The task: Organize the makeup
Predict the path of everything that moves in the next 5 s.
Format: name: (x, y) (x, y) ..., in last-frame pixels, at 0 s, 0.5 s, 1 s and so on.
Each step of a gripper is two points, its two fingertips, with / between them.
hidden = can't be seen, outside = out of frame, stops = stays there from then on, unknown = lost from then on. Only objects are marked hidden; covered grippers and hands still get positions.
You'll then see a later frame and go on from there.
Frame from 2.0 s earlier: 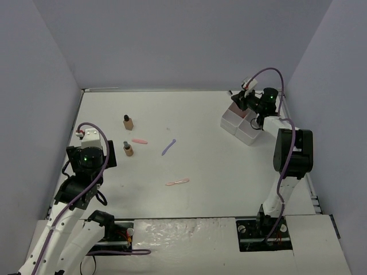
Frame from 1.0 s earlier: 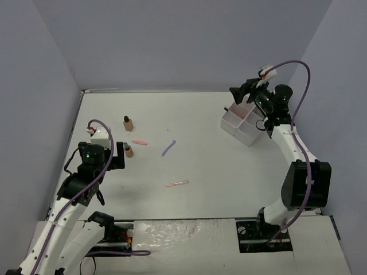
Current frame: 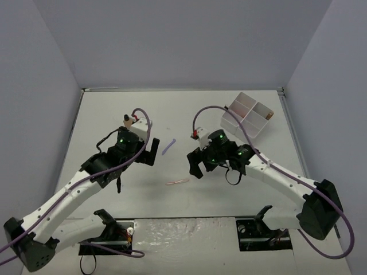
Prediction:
robot's left gripper: (133, 144)/(155, 152) (92, 152)/(117, 150) (90, 156)/(115, 153) stops
robot's right gripper: (191, 173)/(205, 160) (174, 186)/(181, 171) (179, 187)/(182, 179) (184, 178)/(185, 176) (224, 123)/(226, 122) (235, 116)/(237, 115) (232, 114)/(237, 112) (217, 113)/(227, 109) (169, 138)/(186, 133) (167, 144)/(181, 142) (179, 146)/(181, 146)

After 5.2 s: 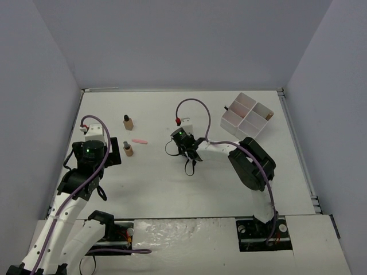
purple makeup applicator: hidden (213, 126) hidden hidden hidden hidden (232, 121) stops
short pink makeup tool: (139, 142) (139, 142) (139, 142) (139, 142) (139, 142) (139, 142) (139, 142) (139, 142) (139, 142) (146, 143) (155, 145)
robot's right gripper: (184, 148)/(187, 148) (210, 119)/(212, 118) (224, 110)/(226, 109) (227, 114)/(229, 112) (228, 118)/(230, 116) (228, 119)/(233, 115) (200, 112)/(211, 102) (153, 144)/(158, 132) (141, 148)/(147, 138) (144, 142)/(145, 140) (184, 137)/(186, 135)

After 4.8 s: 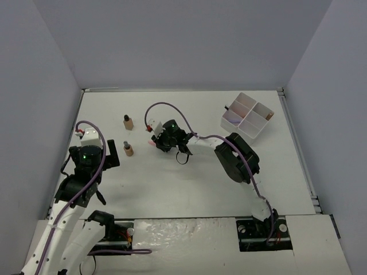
round foundation bottle: (128, 149) (128, 149) (128, 149) (128, 149) (128, 149) (128, 149) (129, 149) (131, 148) hidden hidden (189, 147)
robot's left gripper: (88, 158)/(113, 153) (89, 157)/(114, 153) (90, 157)/(114, 154) (90, 157)/(114, 154) (96, 158)/(119, 155) (114, 151)/(135, 148) (123, 150)/(139, 147) (130, 149)/(136, 148) (177, 137)/(183, 138) (184, 147)/(196, 150) (174, 131)/(194, 134)
robot's right gripper: (158, 146)/(160, 144) (210, 116)/(213, 115) (232, 119)/(234, 117) (233, 121)/(235, 120) (224, 119)/(238, 111) (223, 107)/(245, 100) (224, 124)/(244, 117) (223, 126)/(244, 118) (223, 128)/(243, 121) (222, 132)/(242, 126) (216, 132)/(236, 125)

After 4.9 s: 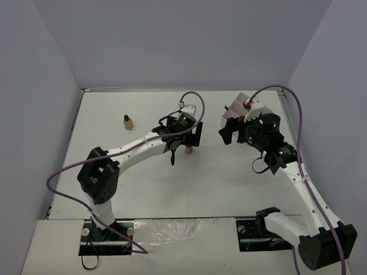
round foundation bottle: (189, 147) (189, 147) (189, 147) (188, 146) (188, 145) (188, 145) (189, 144) (202, 131) hidden hidden hidden
robot's left gripper: (177, 136)/(196, 140) (119, 135)/(140, 132) (89, 152)/(113, 146) (85, 156)/(109, 150) (87, 156)/(110, 150) (88, 156)/(111, 150) (88, 156)/(111, 150) (88, 155)/(112, 150) stops
robot's right gripper: (219, 132)/(239, 125) (192, 145)/(207, 135) (186, 147)/(194, 140) (187, 144)/(191, 141) (186, 143)/(191, 139) (185, 141)/(190, 136) (186, 142)/(189, 140) (205, 124)/(209, 122) (242, 123)/(246, 123) (247, 121)/(252, 122) (245, 124)/(249, 125)

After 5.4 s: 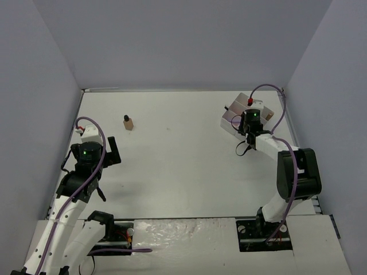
square foundation bottle: (128, 123) (128, 123) (128, 123) (128, 123) (128, 123) (139, 125) (175, 144) hidden hidden (195, 158) (195, 158)
robot's left gripper: (91, 156)/(115, 151) (91, 156)/(115, 151) (98, 154)/(121, 150) (115, 130)/(135, 126) (122, 122)/(136, 122) (132, 127)/(138, 128) (183, 142)/(188, 145) (193, 155)/(202, 162) (184, 139)/(202, 149) (123, 128)/(146, 126) (92, 152)/(115, 146)
robot's right gripper: (243, 127)/(247, 128) (241, 126)/(249, 127) (240, 116)/(254, 118) (239, 112)/(261, 113) (234, 125)/(255, 124) (232, 127)/(253, 126) (229, 129)/(249, 127) (229, 131)/(249, 128) (226, 135)/(246, 131) (197, 148)/(216, 139) (189, 156)/(205, 148)

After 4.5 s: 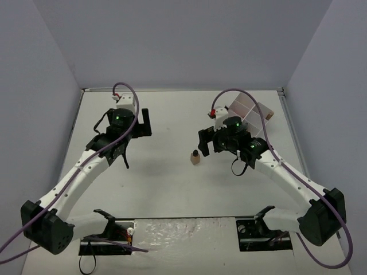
square foundation bottle: (195, 158) (195, 158) (195, 158) (195, 158) (195, 157) (204, 150) hidden hidden hidden hidden hidden
robot's left gripper: (128, 126)/(150, 125) (92, 150)/(115, 145) (94, 154)/(117, 150) stops
robot's right gripper: (199, 147)/(217, 138) (189, 156)/(205, 148) (190, 155)/(201, 150) (190, 156)/(200, 151) (192, 155)/(198, 153) (199, 151)/(205, 149) (244, 129)/(250, 130) (252, 124)/(259, 127) (254, 125)/(260, 128) (253, 129)/(258, 132) (251, 127)/(261, 132)

